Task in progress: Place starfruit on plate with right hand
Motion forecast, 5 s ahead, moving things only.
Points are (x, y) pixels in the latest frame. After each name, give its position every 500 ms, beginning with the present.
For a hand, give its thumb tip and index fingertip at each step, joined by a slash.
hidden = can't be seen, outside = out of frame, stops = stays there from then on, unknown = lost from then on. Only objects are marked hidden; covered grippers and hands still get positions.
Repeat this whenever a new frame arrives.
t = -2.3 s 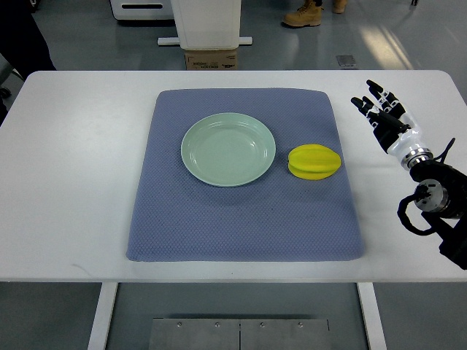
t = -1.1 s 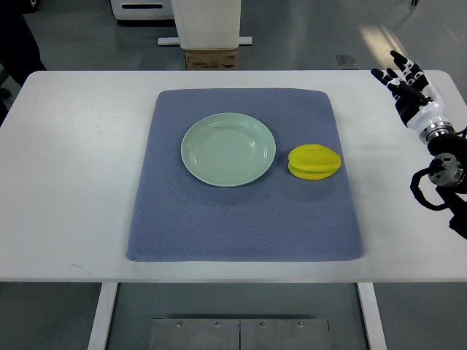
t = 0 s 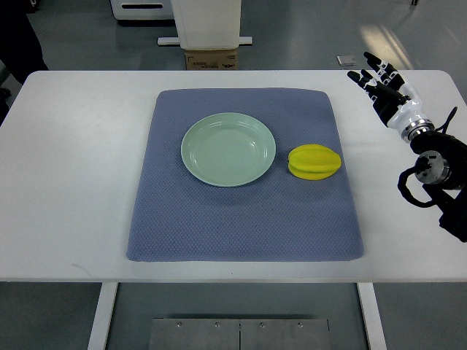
yellow starfruit: (314, 162) (314, 162) (314, 162) (314, 162) (314, 162) (314, 162) (316, 163) (317, 164) (317, 160) (332, 126) (316, 108)
black and white robot hand: (348, 74)/(365, 53) (336, 101)/(347, 67) (324, 139)/(328, 95) (316, 160)/(313, 117) (307, 180)/(299, 138) (306, 184)/(297, 142) (310, 183)/(300, 145) (311, 178)/(302, 147) (309, 171)/(303, 143) (323, 136)/(318, 106) (307, 119)/(302, 88)

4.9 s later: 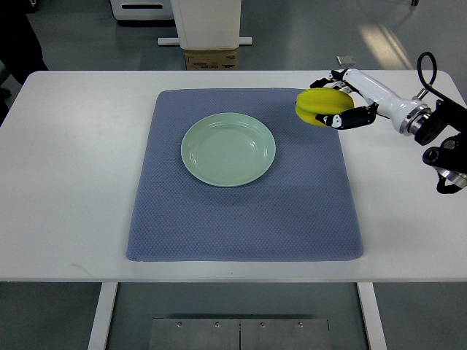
yellow starfruit: (325, 107) (276, 114) (253, 130) (235, 142) (235, 141) (234, 131) stops
black and white robot hand: (316, 117)/(311, 87) (269, 124)/(262, 94) (245, 139)/(240, 110) (227, 151)/(223, 123) (227, 152)/(222, 122) (225, 153)/(221, 109) (223, 139)/(221, 96) (248, 119)/(254, 80) (280, 103)/(293, 71) (313, 93)/(331, 68) (349, 93)/(367, 76)

